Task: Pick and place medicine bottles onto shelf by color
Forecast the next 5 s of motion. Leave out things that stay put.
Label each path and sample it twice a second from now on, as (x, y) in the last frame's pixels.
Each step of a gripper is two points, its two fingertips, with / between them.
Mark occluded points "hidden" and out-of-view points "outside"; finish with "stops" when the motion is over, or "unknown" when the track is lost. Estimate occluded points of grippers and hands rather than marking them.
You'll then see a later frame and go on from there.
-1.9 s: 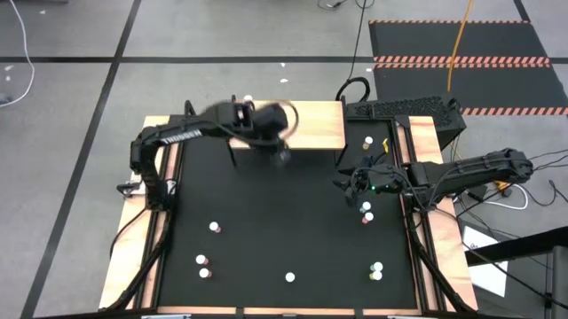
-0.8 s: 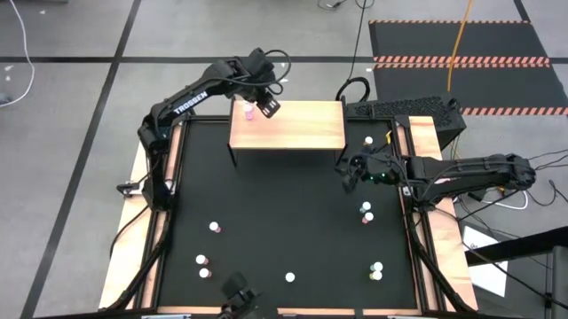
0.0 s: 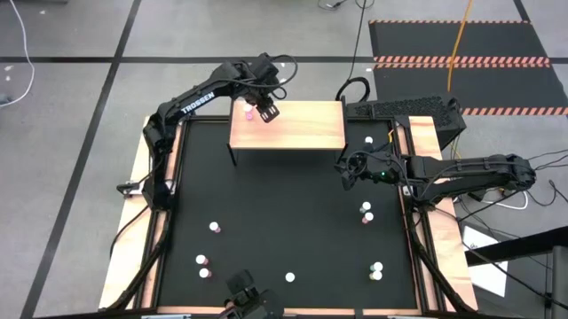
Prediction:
left gripper: (272, 105)/(265, 110) (272, 105)/(265, 110) (272, 105)/(265, 110) (272, 105)/(265, 110) (272, 105)/(265, 110) (272, 105)/(265, 110) (271, 103)/(266, 110) (270, 101)/(267, 110) (270, 95)/(274, 109) (284, 157)/(286, 173) (293, 229)/(288, 248)
right gripper: (335, 166)/(335, 172) (335, 166)/(335, 172) (335, 166)/(335, 172) (335, 166)/(335, 172) (335, 166)/(335, 172) (335, 166)/(335, 172) (335, 166)/(335, 172) (335, 166)/(335, 172) (335, 164)/(335, 171) (337, 172)/(334, 179) (340, 184)/(335, 193)

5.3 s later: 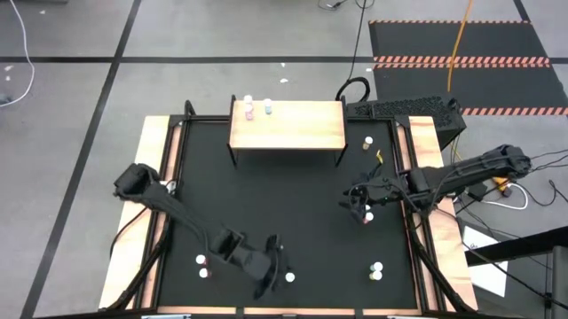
yellow bottle with white cap: (290, 276) (290, 276) (290, 276) (292, 272) (296, 245) (292, 183) (294, 155) (297, 128) (296, 103) (293, 99) (296, 103)
left gripper: (290, 268)/(280, 287) (294, 269)/(285, 285) (294, 270)/(287, 281) (295, 267)/(290, 276) (299, 240)/(294, 249) (295, 178)/(294, 187) (295, 150)/(297, 158) (295, 122)/(300, 129) (294, 98)/(300, 104) (290, 94)/(296, 100) (293, 98)/(299, 104)
right gripper: (343, 193)/(339, 204) (347, 204)/(343, 214) (347, 205)/(343, 215) (346, 204)/(342, 215) (344, 201)/(339, 211) (338, 192)/(334, 202) (337, 184)/(333, 192) (336, 176)/(332, 183) (335, 169)/(332, 175) stops

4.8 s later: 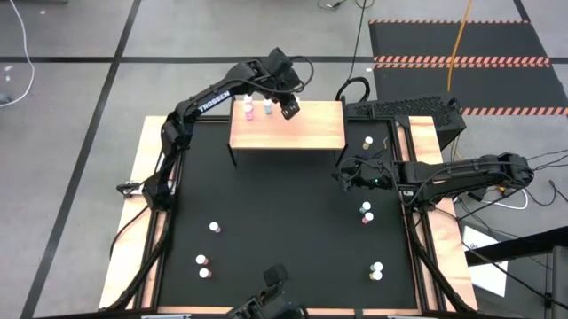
left gripper: (292, 97)/(298, 103) (294, 100)/(300, 106) (294, 100)/(300, 107) (293, 99)/(301, 108) (288, 88)/(296, 99) (282, 77)/(289, 89) (281, 75)/(288, 87) (283, 77)/(291, 88) (283, 75)/(291, 87) (289, 74)/(296, 85) (296, 81)/(300, 91)

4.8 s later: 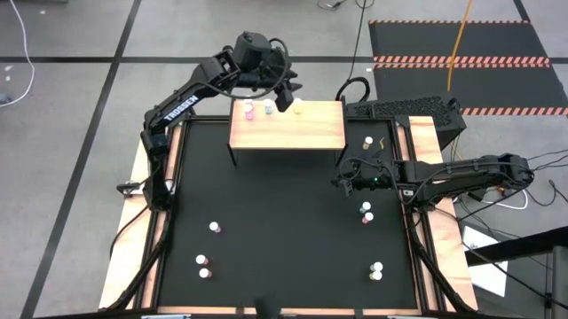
left gripper: (297, 74)/(303, 86) (294, 90)/(297, 99) (254, 100)/(259, 109) (231, 97)/(235, 106) (229, 145)/(229, 157) (228, 192)/(223, 207) (224, 221)/(216, 237) (227, 229)/(218, 244) (232, 233)/(223, 247) (292, 214)/(295, 224) (338, 209)/(339, 221)
right gripper: (335, 175)/(331, 183) (335, 176)/(332, 183) (335, 174)/(331, 181) (335, 167)/(332, 173) (334, 171)/(330, 178) (333, 175)/(327, 183) (332, 180)/(327, 189) (332, 183)/(327, 192) (332, 183)/(327, 192) (332, 184)/(328, 194) (341, 176)/(340, 185)

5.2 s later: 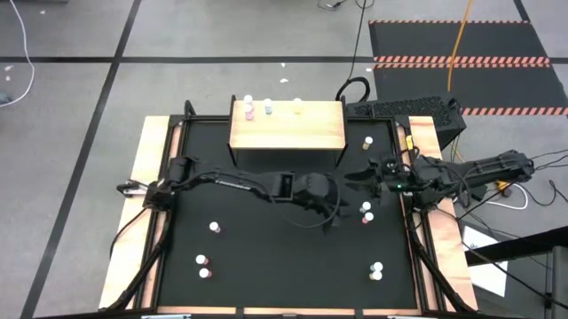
left gripper: (350, 204)/(349, 215) (368, 191)/(366, 204) (372, 197)/(364, 211) (368, 196)/(361, 212) (366, 195)/(360, 212) (366, 196)/(360, 212) (366, 197)/(361, 212) stops
right gripper: (345, 175)/(345, 184) (351, 168)/(353, 176) (352, 166)/(355, 175) (352, 166)/(355, 175) (352, 166)/(355, 174) (352, 164)/(355, 173) (353, 163)/(355, 172) (354, 163)/(356, 171) stops

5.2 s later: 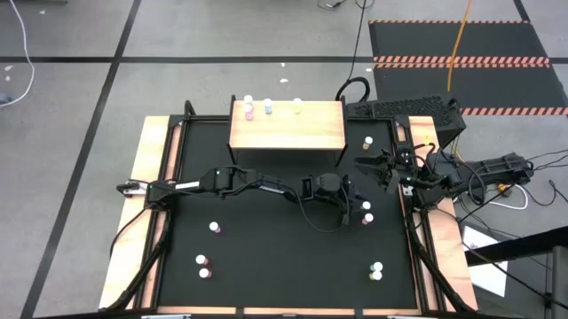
teal bottle with white cap: (365, 207) (365, 207) (367, 190) (367, 172) (355, 152) (325, 133) (292, 123) (280, 121) (269, 120) (268, 117) (267, 115)
left gripper: (368, 200)/(364, 211) (368, 201)/(365, 211) (369, 183)/(367, 194) (368, 165)/(367, 176) (358, 144)/(358, 154) (329, 123)/(331, 131) (296, 112)/(300, 121) (283, 112)/(288, 119) (271, 111)/(276, 118) (266, 109)/(272, 116) (262, 108)/(269, 114)
right gripper: (354, 159)/(356, 167) (354, 159)/(356, 167) (363, 154)/(365, 161) (371, 149)/(373, 157) (371, 148)/(373, 156) (373, 145)/(374, 153) (374, 141)/(375, 150) (375, 139)/(375, 147) stops

